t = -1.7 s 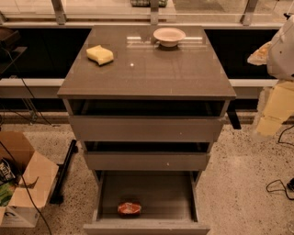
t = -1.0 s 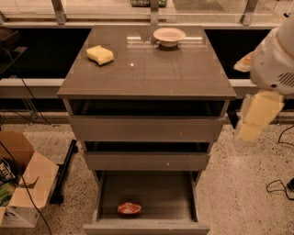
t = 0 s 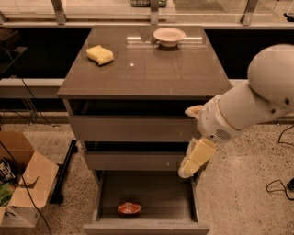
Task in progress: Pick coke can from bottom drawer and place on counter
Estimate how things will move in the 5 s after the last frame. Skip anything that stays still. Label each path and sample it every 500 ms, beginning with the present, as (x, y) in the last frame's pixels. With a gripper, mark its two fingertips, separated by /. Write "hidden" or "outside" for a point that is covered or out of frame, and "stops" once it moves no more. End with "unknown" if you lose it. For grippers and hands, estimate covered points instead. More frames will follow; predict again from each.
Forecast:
robot gripper with yellow fingers: (183, 175)/(186, 112) (176, 180)/(180, 121) (170, 185)/(174, 129) (157, 192)/(162, 141) (149, 199)/(155, 152) (144, 208)/(151, 165) (142, 213)/(149, 172) (139, 215)/(147, 174) (135, 218)/(144, 177) (131, 218)/(142, 180) (130, 218)/(142, 183)

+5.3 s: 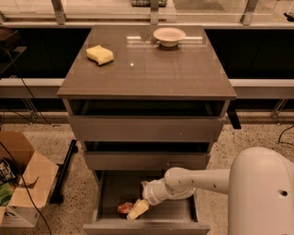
red coke can: (130, 208) (130, 208) (130, 208) (130, 208) (130, 208) (130, 208) (127, 210) (126, 204) (124, 199) (132, 192) (142, 189)
robot gripper with yellow fingers: (130, 218)/(142, 183) (127, 217)/(139, 185) (124, 215)/(137, 186) (126, 215)/(139, 188) (127, 215)/(140, 190) (125, 218)/(138, 193) (123, 218)/(133, 199) (123, 212)/(131, 196) (123, 207)/(130, 192) (131, 201)/(137, 186) (141, 198)/(147, 182)

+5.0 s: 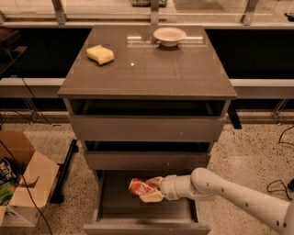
red coke can: (142, 189) (149, 180) (154, 164) (156, 145) (156, 141) (155, 134) (154, 118) (144, 99) (134, 79) (137, 68) (140, 57)
robot gripper with yellow fingers: (141, 198)/(147, 182) (148, 191)/(153, 172) (153, 176)/(157, 155) (154, 157)/(158, 134) (154, 154)/(158, 131) (154, 147)/(157, 123) (153, 131)/(156, 106) (145, 112)/(146, 85) (137, 92)/(136, 65) (139, 81)/(141, 56) (140, 70)/(145, 46)

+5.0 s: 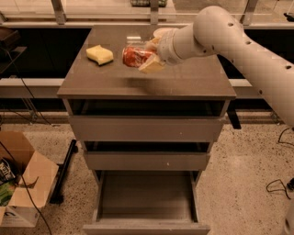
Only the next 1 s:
red coke can: (140, 57) (150, 58) (162, 63)
robot gripper with yellow fingers: (140, 70)/(145, 46) (147, 69)/(155, 46) (154, 73)/(167, 46)

